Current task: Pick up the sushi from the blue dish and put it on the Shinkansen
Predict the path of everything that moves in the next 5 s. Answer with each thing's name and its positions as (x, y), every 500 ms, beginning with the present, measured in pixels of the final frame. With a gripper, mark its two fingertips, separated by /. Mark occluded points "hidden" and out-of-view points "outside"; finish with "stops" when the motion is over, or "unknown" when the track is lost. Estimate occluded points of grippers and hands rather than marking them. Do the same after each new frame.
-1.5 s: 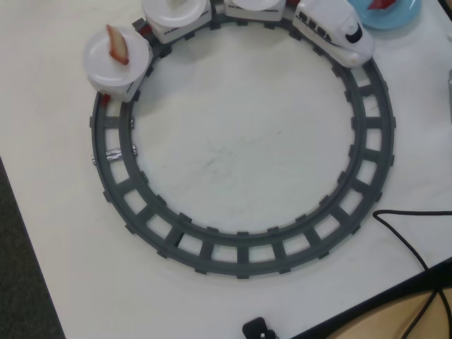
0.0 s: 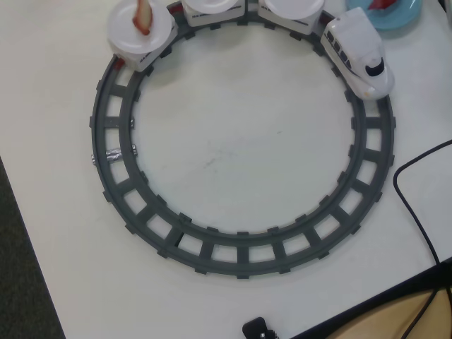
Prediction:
red tuna sushi: (383, 1) (383, 1) (384, 2) (386, 4) hidden hidden hidden (368, 42) (375, 59) (374, 84) (379, 97)
white toy Shinkansen train: (358, 54) (364, 65) (370, 78) (374, 90) (377, 104) (379, 118) (380, 131) (379, 143) (377, 155) (372, 167) (368, 179)
train car with white plate: (293, 4) (305, 9) (317, 15) (328, 22) (338, 29) (348, 36) (357, 47) (363, 57) (369, 67) (375, 78) (379, 89)
train car with white plate: (214, 0) (226, 0) (239, 0) (251, 0) (264, 0) (276, 0) (289, 2) (300, 7) (312, 13) (323, 19) (333, 25)
train car with white plate: (141, 32) (151, 25) (162, 17) (174, 11) (186, 6) (198, 2) (210, 0) (223, 0) (235, 0) (246, 0) (258, 0)
red and white sushi: (143, 16) (153, 8) (164, 2) (175, 0) (187, 0) (196, 0) hidden hidden hidden hidden hidden
cream-colored sushi: hidden hidden hidden hidden hidden hidden hidden hidden (330, 0) (339, 6) (350, 14)
white robot gripper: outside (396, 6)/(379, 0) (387, 9)/(373, 0) (389, 10)/(379, 0) (393, 4)/(382, 0) (390, 5)/(379, 3) (362, 30)/(351, 20) (370, 43)/(358, 33) (380, 66)/(368, 56) (384, 88)/(365, 69) (401, 90)/(372, 53)

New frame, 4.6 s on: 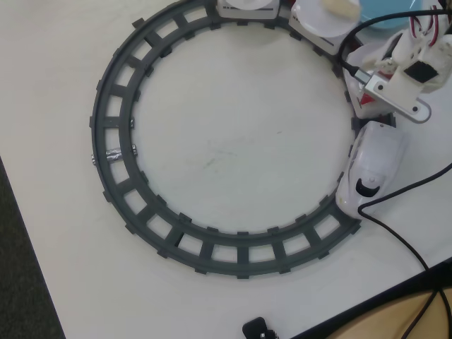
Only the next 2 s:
red tuna sushi: (374, 89) (381, 100) (382, 112) (381, 125) (380, 138)
white toy Shinkansen train: (371, 169) (367, 181) (359, 193) (350, 204) (341, 213)
train car with white plate: (376, 80) (379, 92) (384, 105) (385, 118) (385, 130)
train car with white plate: (326, 20) (335, 26) (346, 34) (355, 43) (362, 53)
train car with white plate: (249, 0) (261, 0) (274, 0) (287, 2) (300, 6)
cream-colored sushi: (341, 7) (352, 16) (362, 27) (370, 39) (378, 50)
white robot gripper: (384, 92)/(364, 71) (405, 89)/(374, 49) outside outside outside

